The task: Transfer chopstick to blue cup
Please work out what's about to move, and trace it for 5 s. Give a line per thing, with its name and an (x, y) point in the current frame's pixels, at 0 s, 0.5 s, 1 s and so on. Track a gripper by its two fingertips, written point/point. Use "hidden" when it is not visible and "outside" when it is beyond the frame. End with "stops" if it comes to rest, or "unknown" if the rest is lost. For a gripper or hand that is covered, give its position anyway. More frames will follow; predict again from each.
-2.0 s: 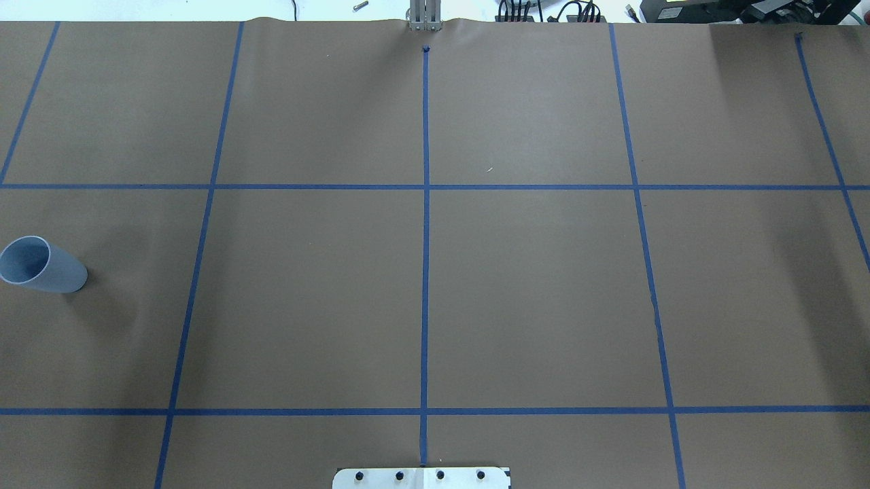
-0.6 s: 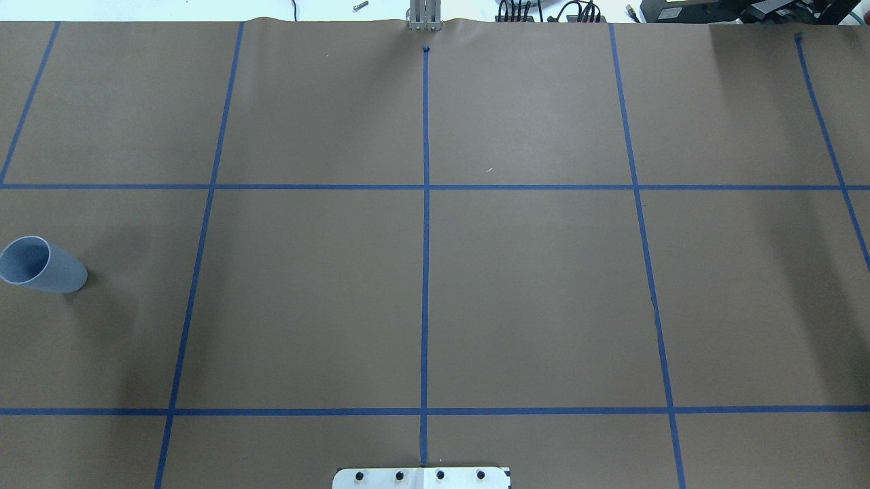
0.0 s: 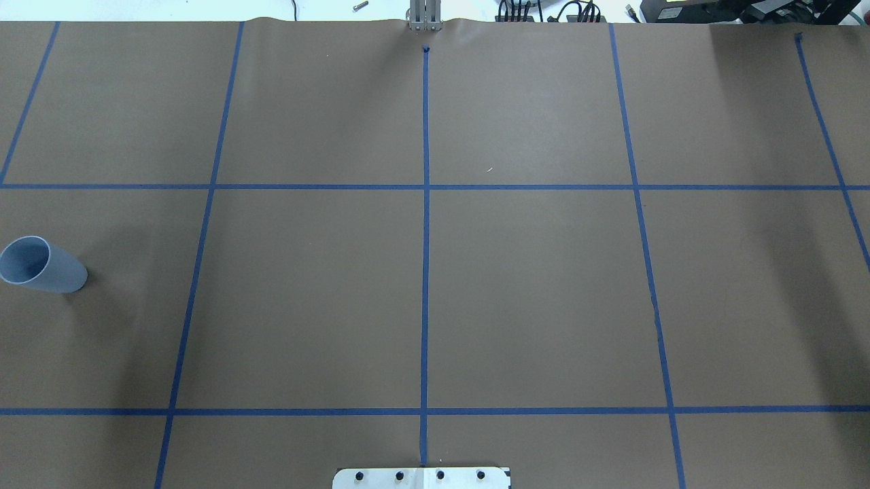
blue cup: (43, 265) (43, 265) (43, 265) (43, 265) (43, 265) (41, 265) (51, 265) (150, 236) (314, 234) (415, 254) (430, 265)
robot's left gripper: outside outside outside/(35, 248) (4, 247)/(49, 259) (1, 256)/(42, 271) (4, 257)/(39, 271) (36, 261)/(39, 262) (115, 234)/(117, 234) (306, 224)/(309, 225) (401, 254)/(404, 254) (412, 267)/(416, 267)

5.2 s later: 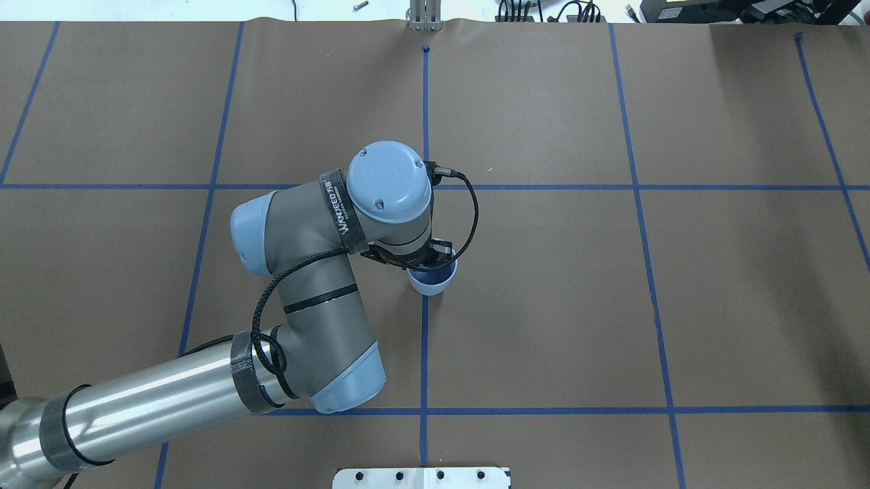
robot's left gripper: (415, 267)/(419, 267) (380, 228)/(429, 234) (216, 155)/(267, 178) (40, 117)/(81, 152) outside outside stops

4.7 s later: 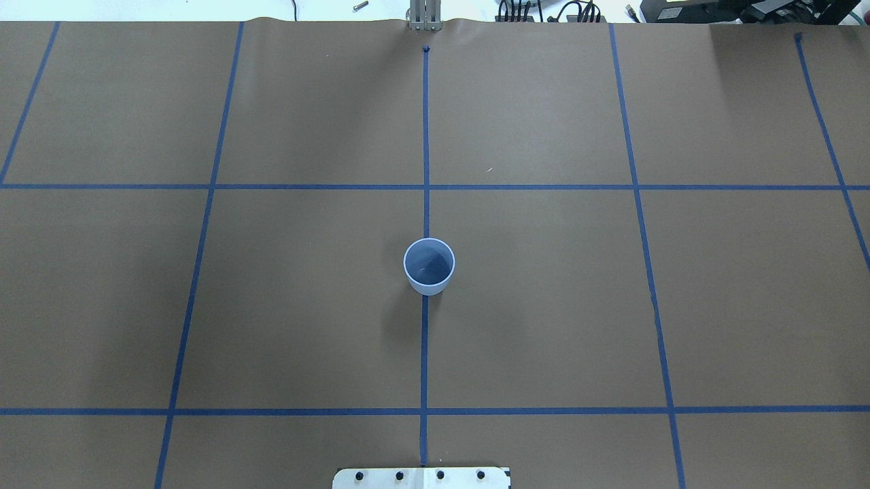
pink chopstick: hidden hidden hidden hidden hidden hidden hidden hidden (830, 139) (673, 146) (546, 172)
robot's right gripper: outside outside outside outside outside outside outside outside outside (728, 57)/(734, 60) (597, 108)/(603, 111)

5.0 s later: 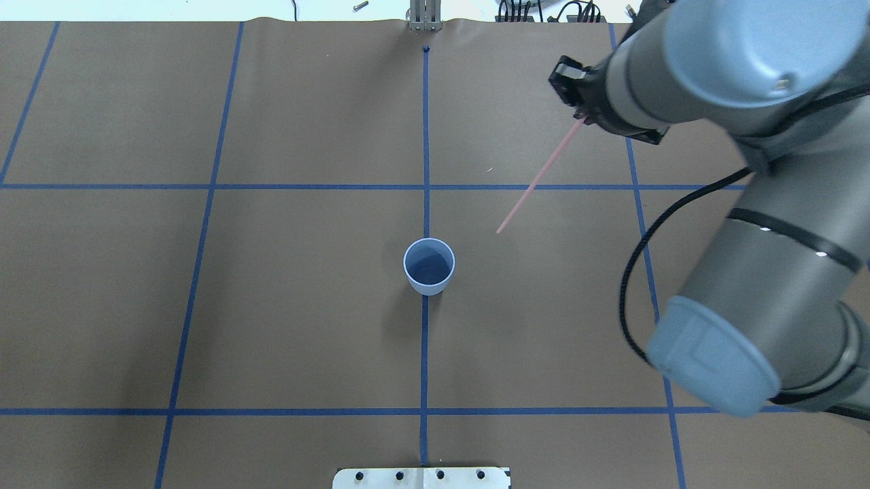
pink chopstick: (542, 174) (462, 191) (446, 223) (449, 240) stops
robot's right gripper: (592, 109)/(598, 112) (496, 134)/(501, 137) (476, 171)/(481, 174) (467, 193)/(476, 198) (439, 168)/(494, 195) (510, 94)/(574, 113) (694, 60)/(762, 60) outside outside outside outside

